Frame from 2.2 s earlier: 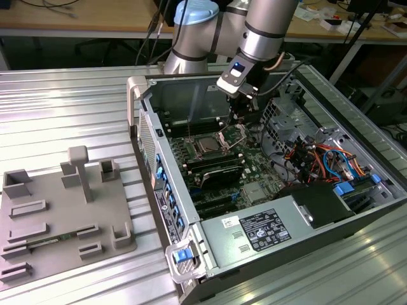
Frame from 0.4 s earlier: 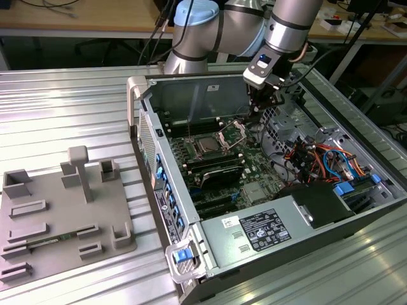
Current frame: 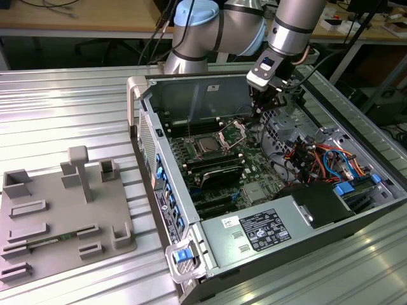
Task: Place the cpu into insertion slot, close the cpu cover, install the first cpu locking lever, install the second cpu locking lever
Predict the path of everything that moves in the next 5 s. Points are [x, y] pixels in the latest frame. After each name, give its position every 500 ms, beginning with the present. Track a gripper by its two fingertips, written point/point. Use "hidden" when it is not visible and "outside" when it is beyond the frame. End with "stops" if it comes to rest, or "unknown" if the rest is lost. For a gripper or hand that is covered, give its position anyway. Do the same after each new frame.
gripper: [256, 113]/[256, 113] [256, 116]/[256, 116] [255, 119]/[255, 118] [255, 119]/[255, 119] [255, 119]/[255, 119] [255, 120]/[254, 119] [254, 120]/[254, 120] [253, 122]/[253, 122] [252, 124]/[252, 124] [248, 125]/[248, 125] [244, 126]/[244, 126]

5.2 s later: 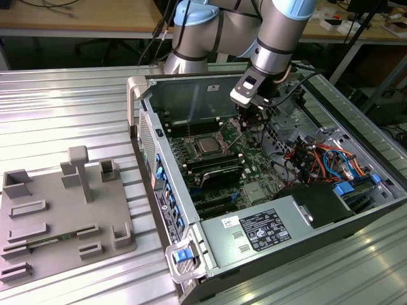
metal CPU socket cover: [230, 133] [228, 133] [227, 133] [225, 133] [224, 133] [216, 139] [209, 146] stops
gripper: [243, 126]/[243, 126] [240, 127]/[240, 127] [237, 127]/[237, 127] [234, 128]/[234, 128] [232, 128]/[232, 128] [228, 129]/[228, 129] [220, 131]/[220, 131] stops

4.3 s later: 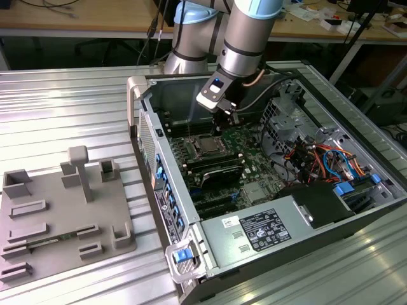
gripper: [218, 132]/[218, 131] [218, 132]/[217, 131] [208, 135]/[208, 135] [206, 138]/[206, 138] [203, 140]/[203, 140] [202, 142]/[202, 142] [202, 142]/[202, 142] [202, 139]/[202, 139] [206, 138]/[206, 138] [211, 137]/[211, 137] [211, 137]/[211, 137]

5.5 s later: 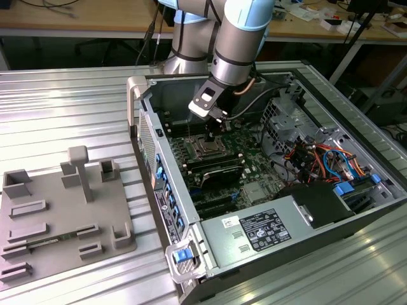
gripper: [211, 137]/[211, 137] [211, 137]/[211, 137] [212, 134]/[212, 133] [213, 130]/[213, 130] [214, 130]/[214, 129] [214, 130]/[214, 129] [215, 126]/[215, 126] stops

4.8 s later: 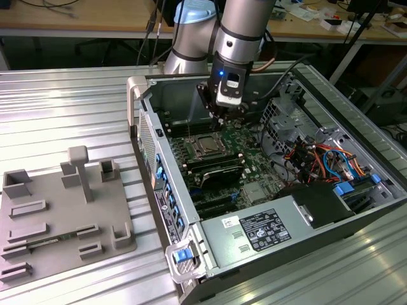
gripper: [217, 124]/[217, 124] [217, 124]/[217, 124] [216, 124]/[216, 124] [215, 125]/[215, 125] [215, 125]/[215, 125] [215, 125]/[215, 125] [215, 125]/[215, 125] [212, 126]/[212, 126] [210, 126]/[210, 126] [209, 127]/[209, 127] [206, 127]/[206, 127]

